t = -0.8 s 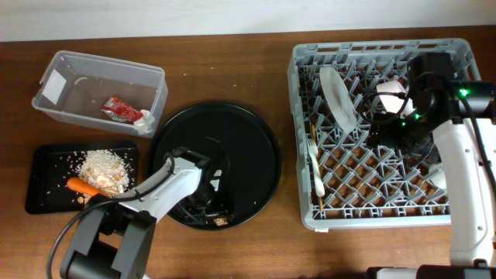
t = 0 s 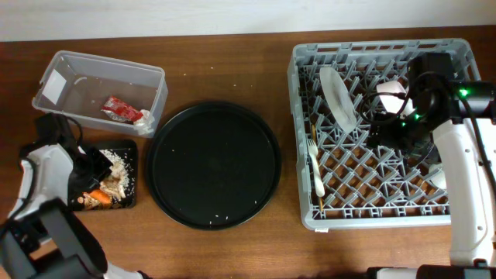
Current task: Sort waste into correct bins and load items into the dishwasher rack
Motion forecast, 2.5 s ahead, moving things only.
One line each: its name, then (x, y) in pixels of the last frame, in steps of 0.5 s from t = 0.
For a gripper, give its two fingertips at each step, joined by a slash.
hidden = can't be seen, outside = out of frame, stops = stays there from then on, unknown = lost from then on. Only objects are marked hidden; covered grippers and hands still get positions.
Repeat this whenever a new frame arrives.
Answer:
robot's left gripper: (101, 183)/(108, 176) (166, 174)/(203, 175) (125, 196)/(169, 194) (125, 197)/(169, 195) (125, 197)/(169, 195) (128, 173)/(171, 174)
robot's right gripper: (372, 144)/(413, 154) (346, 140)/(385, 146) (361, 176)/(403, 181) (349, 180)/(391, 176) (343, 171)/(383, 166) (343, 171)/(383, 166)

